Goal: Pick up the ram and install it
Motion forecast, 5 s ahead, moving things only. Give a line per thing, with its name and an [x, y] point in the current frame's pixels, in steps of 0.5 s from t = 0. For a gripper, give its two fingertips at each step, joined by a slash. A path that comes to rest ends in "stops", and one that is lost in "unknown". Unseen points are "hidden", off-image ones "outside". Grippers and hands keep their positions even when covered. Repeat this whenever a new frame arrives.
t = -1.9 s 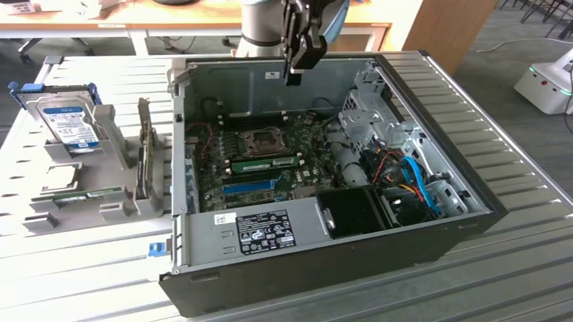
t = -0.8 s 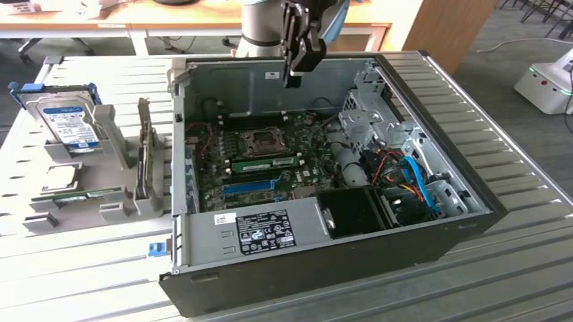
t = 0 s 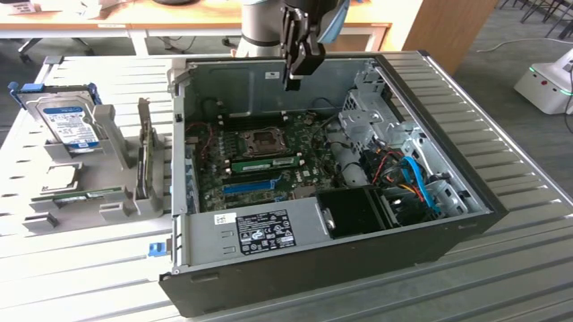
black robot gripper: [292, 90]/[288, 82] [291, 92]/[288, 84] [291, 94]/[287, 86] [291, 96]/[287, 88] [290, 97]/[287, 90] [290, 99]/[287, 92] [290, 101]/[286, 93] [290, 103]/[286, 95] [290, 105]/[286, 97] stops

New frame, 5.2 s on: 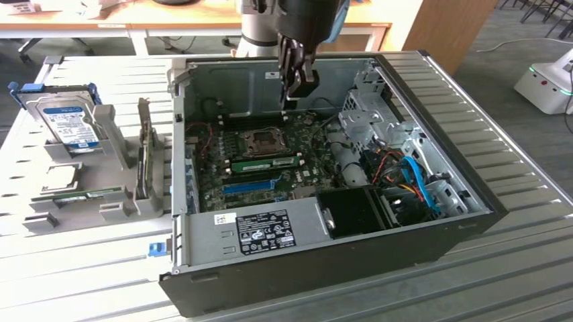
black robot gripper: [289, 109]/[286, 101] [289, 111]/[285, 103] [289, 113]/[285, 105] [288, 114]/[285, 106] [288, 117]/[285, 109] [287, 118]/[285, 110] [287, 120]/[284, 111] [287, 121]/[284, 112] stops

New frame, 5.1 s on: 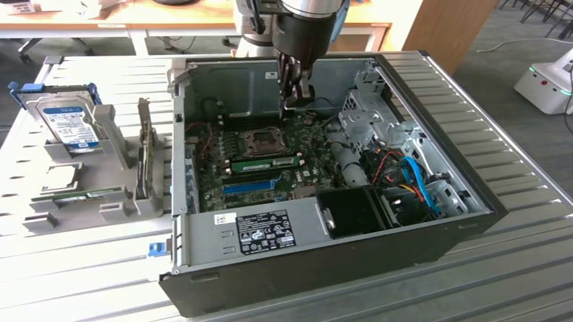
black robot gripper: [286, 118]/[286, 116] [286, 118]/[286, 116] [288, 118]/[287, 116] [290, 118]/[289, 116] [295, 117]/[294, 116] [299, 117]/[298, 115] [302, 117]/[301, 115] [303, 117]/[302, 115] [303, 118]/[302, 116] [303, 120]/[302, 118] [302, 123]/[301, 121]

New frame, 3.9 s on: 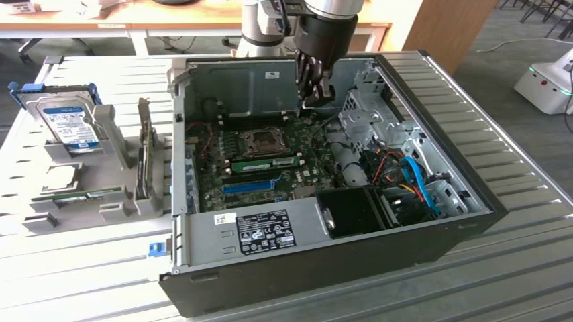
black robot gripper: [304, 117]/[303, 115] [303, 120]/[302, 118] [302, 122]/[301, 120] [302, 124]/[301, 123] [301, 127]/[300, 125] [301, 129]/[300, 128] [300, 132]/[300, 130] [300, 135]/[299, 133] [300, 137]/[299, 135] stops

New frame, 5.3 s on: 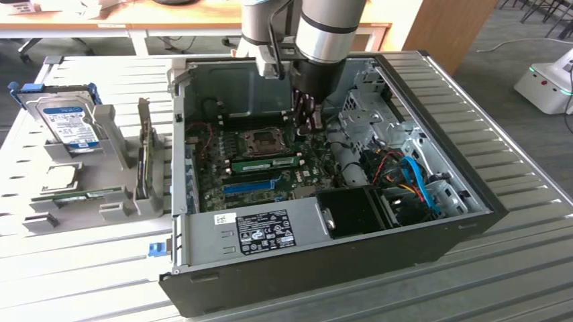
black robot gripper: [299, 142]/[298, 140] [299, 144]/[298, 142] [298, 146]/[298, 144] [298, 147]/[297, 145] [298, 149]/[297, 147] [298, 151]/[297, 149] [298, 152]/[297, 150] stops

